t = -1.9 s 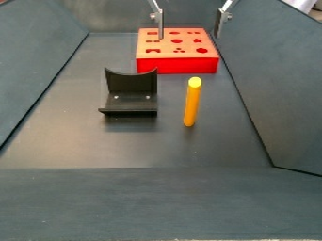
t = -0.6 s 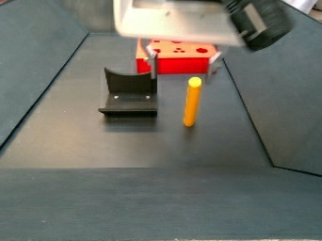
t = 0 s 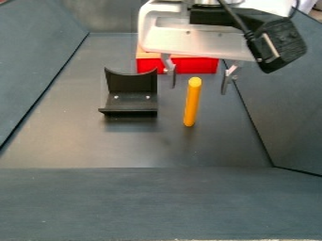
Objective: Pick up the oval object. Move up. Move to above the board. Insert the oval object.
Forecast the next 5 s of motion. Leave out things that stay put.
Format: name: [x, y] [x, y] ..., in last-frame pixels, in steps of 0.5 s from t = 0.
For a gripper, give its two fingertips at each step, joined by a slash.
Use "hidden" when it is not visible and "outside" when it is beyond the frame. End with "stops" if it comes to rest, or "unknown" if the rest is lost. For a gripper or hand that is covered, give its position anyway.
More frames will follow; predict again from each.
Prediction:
yellow oval peg: [192, 102] [193, 102] [193, 102] [194, 101] [193, 101] [192, 100] [194, 95] [201, 77] [213, 52] [227, 22] [219, 6]
gripper: [175, 86]/[218, 91] [173, 85]/[216, 90] [185, 90]/[204, 92] [185, 90]/[204, 92] [184, 90]/[203, 92] [184, 90]/[203, 92] [184, 84]/[203, 87] [186, 63]/[207, 65] [203, 37]/[227, 41] outside outside

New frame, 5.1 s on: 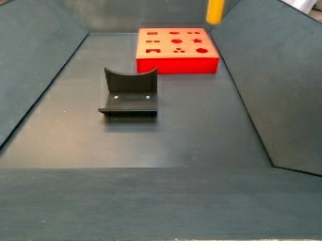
yellow oval peg: [216, 4] hidden hidden hidden hidden [177, 5] [175, 15] [173, 21] stops
gripper: outside outside outside outside outside outside [165, 8]/[178, 7] [171, 11]/[183, 10] [166, 11]/[178, 10] [168, 12]/[180, 11] [167, 14]/[179, 13]

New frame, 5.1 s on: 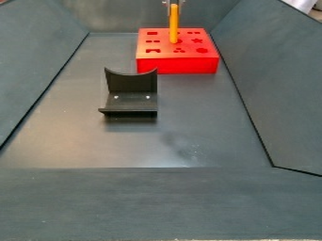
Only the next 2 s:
yellow oval peg: [174, 24] [178, 24] [177, 24] [176, 27] [176, 37]
gripper: [167, 14]/[179, 13] [171, 14]/[184, 13] [170, 14]/[183, 13] [169, 16]/[181, 15] [169, 31]/[181, 29]

